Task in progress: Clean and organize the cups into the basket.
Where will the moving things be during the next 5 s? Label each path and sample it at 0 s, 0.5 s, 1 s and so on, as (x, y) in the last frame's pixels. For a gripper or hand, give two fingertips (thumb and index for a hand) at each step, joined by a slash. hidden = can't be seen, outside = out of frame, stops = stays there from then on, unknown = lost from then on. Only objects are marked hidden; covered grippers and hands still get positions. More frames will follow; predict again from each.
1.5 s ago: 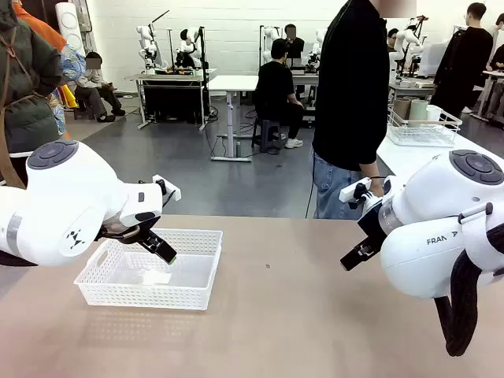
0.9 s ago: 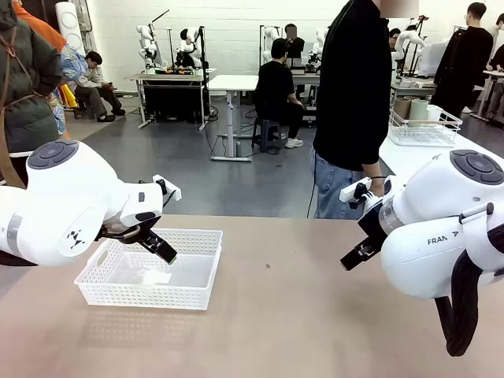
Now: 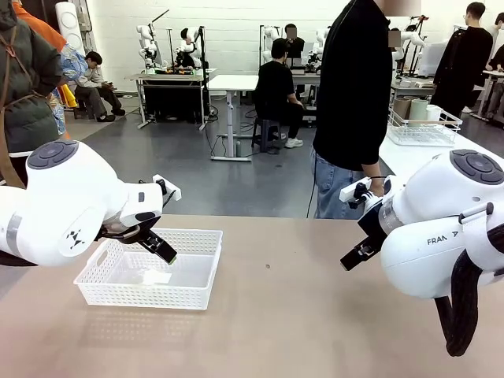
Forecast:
brown cup: (400, 113) (400, 113) (400, 113) (400, 113) (400, 113) (400, 113) hidden hidden hidden (409, 91) hidden
blue cloth: hidden hidden hidden hidden hidden hidden hidden (462, 164) (461, 158) (446, 132) (427, 114)
hand on the left: (385, 194)/(379, 199) outside outside outside outside (390, 186)/(380, 191) outside (449, 154)/(445, 162) (455, 146)/(452, 155) (453, 103)/(456, 111) (436, 78)/(444, 83)
robot's left gripper: (171, 260)/(147, 243) (168, 245)/(146, 222) (128, 228)/(104, 202) (135, 234)/(112, 209) (135, 234)/(112, 208) (135, 233)/(112, 208) (139, 221)/(118, 202) (62, 163)/(70, 171) (38, 188)/(43, 215) (5, 197)/(2, 225) outside
robot's right gripper: (372, 249)/(345, 266) (365, 245)/(335, 262) (361, 249)/(324, 265) (362, 250)/(328, 267) (367, 241)/(331, 258) (438, 214)/(389, 231) (414, 207)/(370, 218) (492, 177)/(478, 148) outside outside outside

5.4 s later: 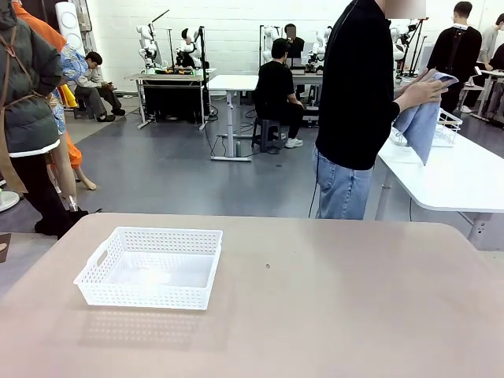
brown cup: hidden hidden hidden hidden (409, 99) (410, 118) (435, 207) (373, 261) stops
blue cloth: (422, 117) (429, 115) (437, 113) (440, 111) (407, 142) (421, 139) (417, 140) (417, 147) (417, 147) (414, 142) (398, 134)
hand on the left: (438, 81)/(450, 83) (432, 82)/(441, 86) (426, 83)/(432, 89) (424, 81)/(428, 88) (435, 91)/(440, 98) (425, 103)/(439, 113) (446, 176)/(438, 199) (396, 235)/(358, 245) (398, 238)/(361, 246) (436, 183)/(402, 195) (417, 125)/(409, 136)
hand on the right: (421, 76)/(430, 69) outside outside outside outside (417, 101)/(431, 101) (410, 111)/(425, 121) (417, 113)/(430, 125) (418, 113)/(431, 124) (413, 109)/(425, 120) (401, 101)/(410, 106)
robot's left gripper: outside outside outside outside outside outside outside outside outside (2, 197)/outside (24, 199)/outside

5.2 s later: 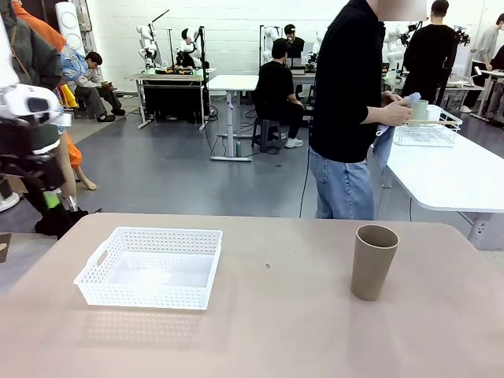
blue cloth: (392, 132) (397, 126) (402, 127) (407, 128) (412, 128) (418, 123) (427, 111) (429, 114) (426, 115) stops
hand on the left: (409, 102)/(413, 112) (417, 100)/(417, 107) (421, 98)/(420, 107) (425, 97)/(424, 106) (427, 94)/(427, 105) (425, 88)/(430, 98) (432, 79)/(442, 87) (432, 86)/(443, 94) (430, 89)/(441, 98) stops
hand on the right: (396, 98)/(404, 100) (402, 95)/(410, 97) (403, 96)/(413, 96) (405, 96)/(415, 95) (406, 97)/(416, 94) (405, 96)/(414, 92) (411, 84)/(422, 80) (413, 88)/(423, 83) (413, 88)/(426, 80) (414, 87)/(428, 76) outside
robot's left gripper: (51, 205)/(9, 197) (74, 196)/(33, 192) (94, 232)/(55, 232) (126, 225)/(90, 225) (128, 224)/(92, 224) (128, 225)/(91, 224) (131, 222)/(95, 221) (130, 223)/(94, 222) (130, 223)/(94, 222) (124, 234)/(89, 233) (125, 240)/(89, 238)
robot's right gripper: outside outside (479, 248)/(484, 271) (457, 259)/(460, 281) (455, 257)/(458, 280) (437, 252)/(447, 280) (418, 245)/(429, 275) (418, 247)/(426, 271) (415, 250)/(424, 274) (399, 258)/(410, 281) (387, 256)/(399, 280)

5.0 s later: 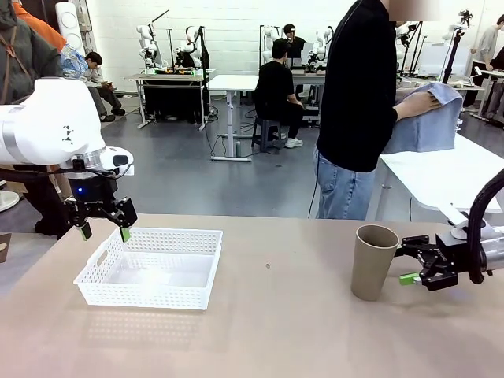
brown cup: (374, 262) (374, 262) (368, 260) (363, 258) (361, 258) (363, 258) stops
hand on the right: outside (415, 86)/(428, 74) (413, 87)/(425, 78) (410, 89)/(422, 82) (410, 91)/(422, 85) (410, 91)/(424, 84) (408, 95)/(419, 91) (411, 91)/(425, 83) (411, 92)/(425, 85) stops
robot's left gripper: (125, 240)/(89, 238) (124, 242)/(89, 238) (121, 246)/(88, 238) (121, 253)/(88, 245) (121, 256)/(88, 247) (121, 255)/(88, 247) (120, 254)/(87, 247) (121, 254)/(87, 247) (121, 254)/(87, 247) (121, 256)/(88, 248) (121, 262)/(88, 255)
robot's right gripper: (387, 256)/(399, 280) (376, 254)/(389, 279) (372, 250)/(385, 275) (363, 249)/(376, 273) (362, 250)/(375, 274) (363, 254)/(376, 277) (364, 259)/(378, 279) (358, 259)/(374, 279) (357, 259)/(374, 279) (355, 257)/(372, 277) (351, 260)/(369, 280)

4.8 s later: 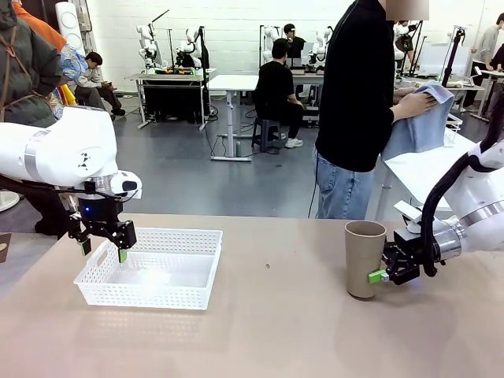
white plastic basket: (152, 269) (152, 269) (152, 269) (155, 269) (160, 269) (160, 269) (181, 264) (210, 259) (240, 257) (270, 255) (283, 256)
brown cup: (365, 259) (368, 263) (366, 263) (366, 264) (367, 264) (369, 262) (402, 243) (434, 230) (452, 216) (464, 209) (451, 209)
robot's left gripper: (121, 261)/(88, 254) (121, 262)/(88, 255) (121, 267)/(92, 261) (116, 267)/(96, 263) (109, 267)/(104, 266) (109, 267)/(108, 267) (130, 253)/(129, 253) (160, 247)/(159, 247) (187, 241)/(186, 241) (215, 241)/(214, 241) (232, 240)/(230, 240)
robot's right gripper: (352, 257)/(369, 278) (350, 264)/(369, 285) (346, 270)/(360, 284) (348, 274)/(358, 283) (350, 278)/(352, 280) (349, 267)/(367, 285) (381, 246)/(397, 268) (410, 233)/(426, 258) (431, 212)/(444, 237) (435, 211)/(447, 237) (429, 213)/(440, 236)

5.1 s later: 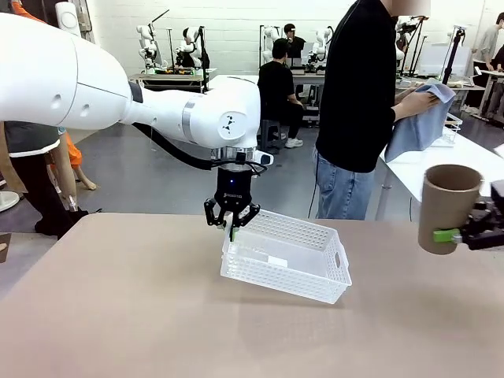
brown cup: (447, 209) (358, 177) (329, 199) (321, 212) (314, 221) (300, 238) (303, 248) (305, 260) stops
blue cloth: (420, 120) (420, 120) hidden (419, 123) (416, 126) hidden hidden hidden hidden hidden (408, 128)
pale green cup: (423, 94) hidden hidden hidden hidden hidden hidden hidden hidden hidden (406, 95)
robot's right gripper: (421, 212)/(430, 234) (355, 185)/(352, 205) (343, 212)/(343, 232) (329, 216)/(332, 235) (317, 227)/(321, 246) (306, 240)/(308, 260) (306, 256)/(309, 274) (311, 256)/(316, 278) (311, 252)/(316, 273) (348, 219)/(352, 242) (440, 232)/(450, 261)

